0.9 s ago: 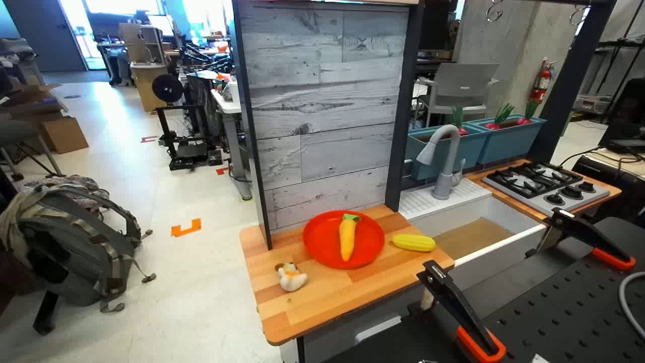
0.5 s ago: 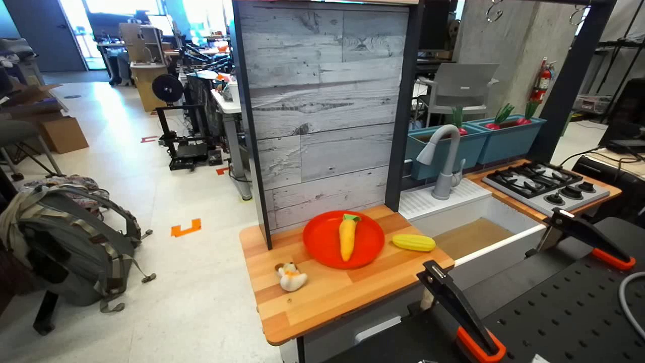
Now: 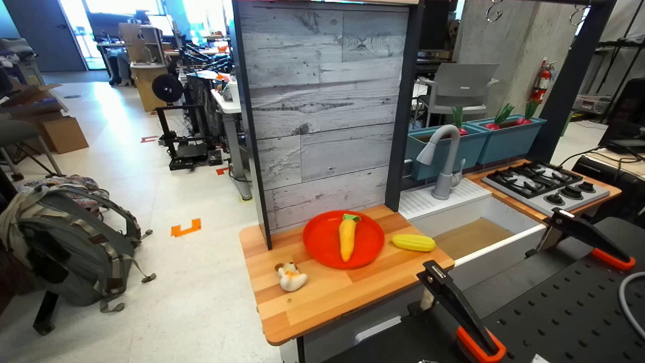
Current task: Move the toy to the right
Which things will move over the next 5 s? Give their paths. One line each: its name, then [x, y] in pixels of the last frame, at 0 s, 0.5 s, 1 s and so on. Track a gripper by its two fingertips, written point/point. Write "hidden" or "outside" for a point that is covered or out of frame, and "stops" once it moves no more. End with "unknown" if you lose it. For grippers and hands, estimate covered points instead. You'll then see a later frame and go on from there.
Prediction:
small white and brown plush toy: [291, 277] [291, 277] [291, 277] [291, 277] [291, 277] [291, 277] [292, 278] [296, 276] [305, 247] [335, 210] [371, 186]
gripper: outside [411, 33]/[351, 22] [398, 118]/[348, 122] [364, 194]/[318, 202] [340, 238]/[296, 249] [325, 264]/[282, 278] [314, 280]/[282, 294] [301, 287]/[292, 291] [301, 271]/[297, 273] [338, 213]/[334, 214] [384, 189]/[380, 190]

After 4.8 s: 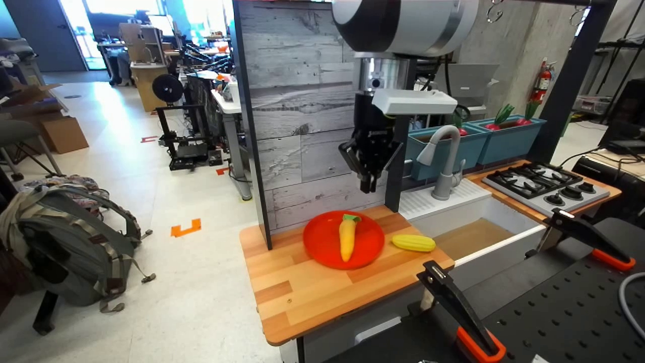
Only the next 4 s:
small white and brown plush toy: [367, 183] [376, 192] [386, 201] [384, 207] [380, 211] [387, 215] [394, 217] stops
gripper: [370, 191]/[366, 192] [394, 196]/[390, 196] [392, 210]/[388, 210] [385, 219]/[381, 219] [383, 219]/[379, 219] [390, 222]/[386, 222] [399, 223]/[395, 223] [398, 229]/[393, 229] [406, 223]/[381, 226]

